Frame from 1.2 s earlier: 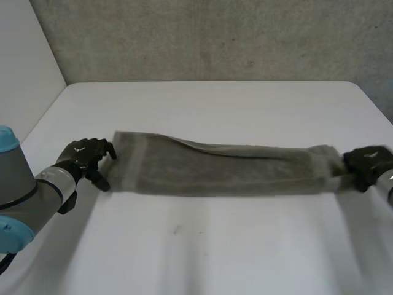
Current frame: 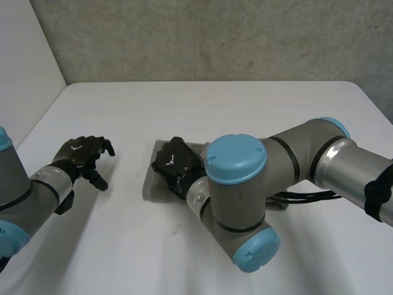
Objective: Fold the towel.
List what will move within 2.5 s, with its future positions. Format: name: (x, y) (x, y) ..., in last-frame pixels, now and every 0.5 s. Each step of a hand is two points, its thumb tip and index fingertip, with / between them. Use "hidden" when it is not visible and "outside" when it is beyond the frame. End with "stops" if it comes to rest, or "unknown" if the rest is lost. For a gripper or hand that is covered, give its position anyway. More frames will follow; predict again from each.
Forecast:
grey towel: (212, 174) (212, 174) (210, 175) (210, 175) (216, 179) (226, 186)
left robot hand: (105, 187)/(113, 155) (126, 183)/(136, 146) (160, 175)/(173, 132) (171, 175)/(177, 138) (163, 172)/(166, 133) (146, 168)/(149, 124)
right robot hand: (162, 177)/(153, 165) (188, 176)/(173, 161) (251, 164)/(235, 149) (257, 184)/(248, 170) (254, 177)/(246, 165) (247, 158)/(237, 146)

